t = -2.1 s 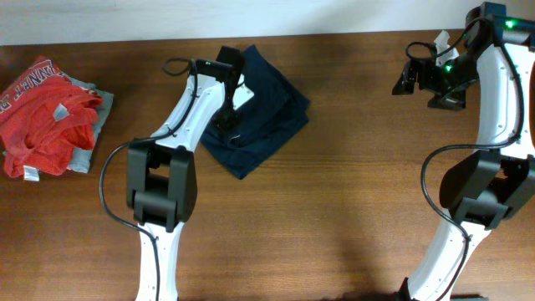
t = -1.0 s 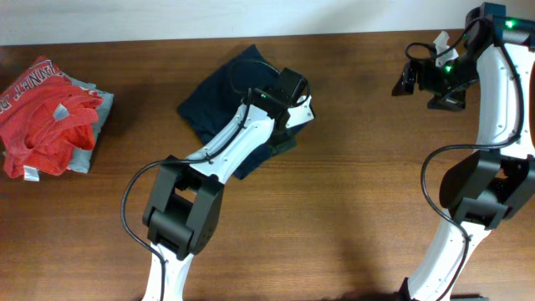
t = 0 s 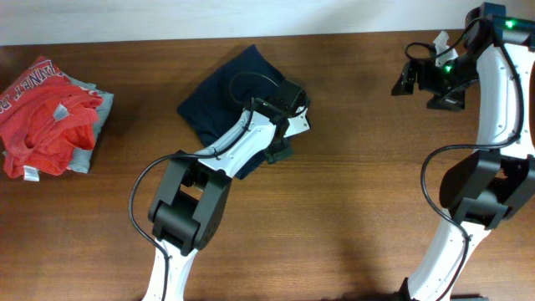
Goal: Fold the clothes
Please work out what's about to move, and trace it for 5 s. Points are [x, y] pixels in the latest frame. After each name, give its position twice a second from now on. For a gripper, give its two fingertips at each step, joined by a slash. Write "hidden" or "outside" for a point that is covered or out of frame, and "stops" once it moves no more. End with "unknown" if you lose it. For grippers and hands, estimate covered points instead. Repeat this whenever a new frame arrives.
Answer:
folded navy garment: [244, 111] [241, 107] [223, 93] [207, 87] [158, 48] [79, 38] [22, 34] [5, 32] [2, 36] [8, 59] [16, 76]
robot's left gripper: [261, 119]/[275, 152] [260, 113]/[270, 131] [241, 110]/[241, 110] [221, 90]/[221, 90] [147, 24]/[147, 24] [42, 9]/[43, 9] outside outside outside outside [29, 57]/[31, 58]

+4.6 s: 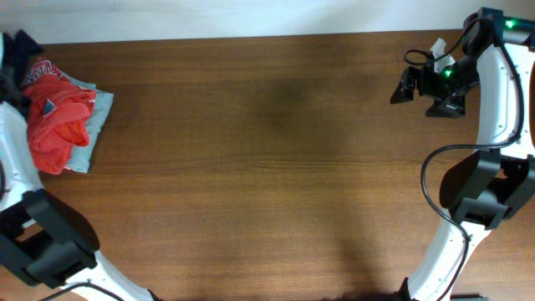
folded navy garment: [10, 67] [18, 79] [26, 91] [38, 96] [48, 95] [49, 96] [54, 100] stops
robot's left gripper: outside [41, 61]/[50, 63] [59, 82]/[92, 93] [113, 67]/[142, 80] [18, 57]/[18, 57] [43, 93]/[43, 93] [56, 107]/[56, 107] [50, 101]/[51, 101] [18, 62]/[67, 46] [67, 83]/[112, 71] [67, 84]/[113, 71]
robot's right gripper: [392, 101]/[426, 114] [391, 101]/[425, 114] [392, 101]/[425, 113] [392, 101]/[425, 113] [392, 101]/[425, 113] [391, 101]/[425, 113] [392, 101]/[425, 113] [392, 96]/[426, 108] [419, 42]/[461, 49] [454, 30]/[511, 32] [460, 32]/[520, 34]

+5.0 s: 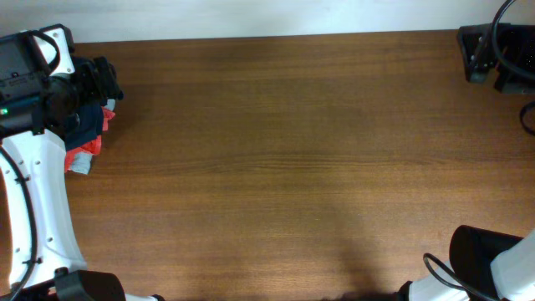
robot's left gripper: [67, 84]/[113, 71] [67, 84]/[113, 71] [67, 84]/[113, 72] [68, 84]/[113, 72] [68, 84]/[113, 71] [68, 84]/[113, 71] [68, 84]/[113, 71] [68, 84]/[113, 72] [89, 78]/[139, 73] [128, 168]/[174, 167] [130, 186]/[175, 184]
robot's right gripper: [460, 32]/[520, 34] [457, 20]/[517, 20] [414, 50]/[476, 26] [396, 144]/[448, 136] [378, 177]/[422, 171] [375, 183]/[418, 178] stops

